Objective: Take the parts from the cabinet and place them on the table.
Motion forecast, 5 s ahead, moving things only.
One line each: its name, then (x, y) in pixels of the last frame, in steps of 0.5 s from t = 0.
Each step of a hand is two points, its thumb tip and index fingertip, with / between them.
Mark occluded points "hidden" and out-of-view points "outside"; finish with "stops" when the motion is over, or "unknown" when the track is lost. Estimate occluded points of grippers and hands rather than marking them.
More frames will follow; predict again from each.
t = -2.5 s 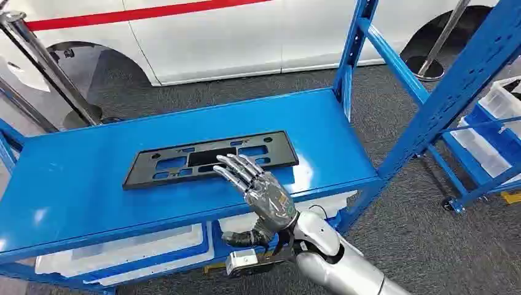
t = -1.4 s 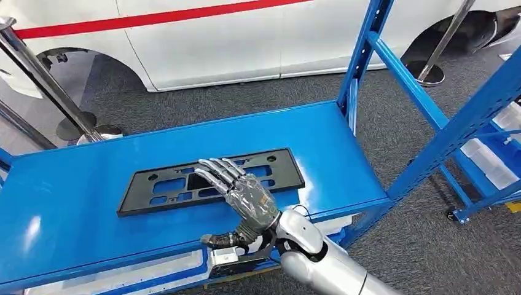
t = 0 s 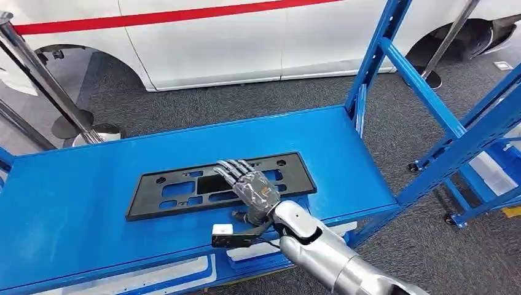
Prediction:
black license plate holder: (221, 183) (221, 183) (221, 182) (215, 183) (209, 184) (207, 184) (207, 181) (207, 173) (209, 166) stops
right robot hand: (233, 214)/(214, 169) (247, 201)/(224, 160) (252, 189)/(243, 172) (249, 189)/(238, 173) (245, 190)/(233, 173) (243, 190)/(231, 173) (248, 189)/(236, 171) (260, 185)/(246, 168) (266, 179)/(255, 163) stops

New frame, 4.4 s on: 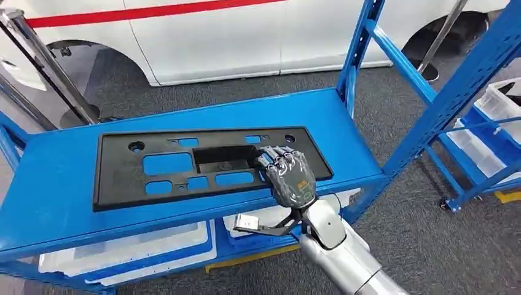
black license plate holder: (209, 161) (209, 164) (208, 166) (208, 166) (207, 165) (207, 163) (208, 162) (210, 161) (210, 160) (221, 160) (234, 156)

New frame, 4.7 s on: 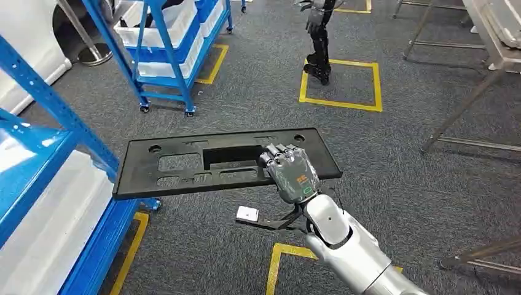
black license plate holder: (225, 160) (239, 154) (251, 148) (258, 143) (270, 136) (271, 131) (273, 121) (274, 114) (284, 114) (297, 115) (299, 114)
right robot hand: (271, 173)/(261, 157) (281, 168)/(271, 152) (291, 163)/(280, 147) (298, 158)/(287, 143) (306, 152)/(297, 137) (309, 148)/(299, 132) (311, 139)/(300, 122) (311, 133)/(301, 116) (320, 133)/(310, 116) (331, 134)/(321, 117) (333, 134)/(323, 117)

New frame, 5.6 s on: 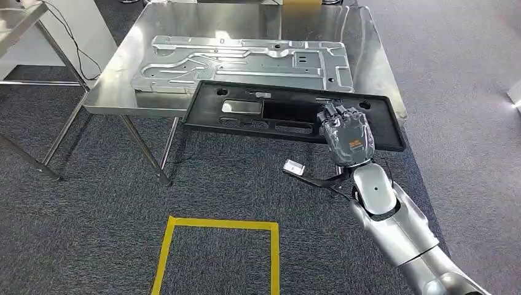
black license plate holder: (293, 112) (291, 112) (290, 113) (288, 113) (285, 113) (283, 114) (285, 115) (282, 118) (280, 121) (280, 124) (280, 132)
right robot hand: (328, 131)/(318, 115) (325, 131)/(315, 115) (324, 132)/(314, 116) (322, 131)/(312, 115) (319, 131)/(309, 115) (317, 130)/(308, 114) (318, 131)/(308, 115) (316, 134)/(307, 117) (316, 137)/(306, 121) (317, 141)/(307, 125) (313, 150)/(306, 129)

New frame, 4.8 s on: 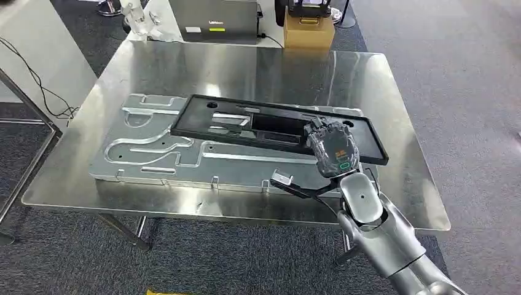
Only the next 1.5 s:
black license plate holder: (278, 127) (282, 139) (287, 151) (289, 158)
right robot hand: (316, 144)/(306, 129) (310, 158)/(307, 129) (303, 172)/(308, 130) (300, 181)/(309, 130)

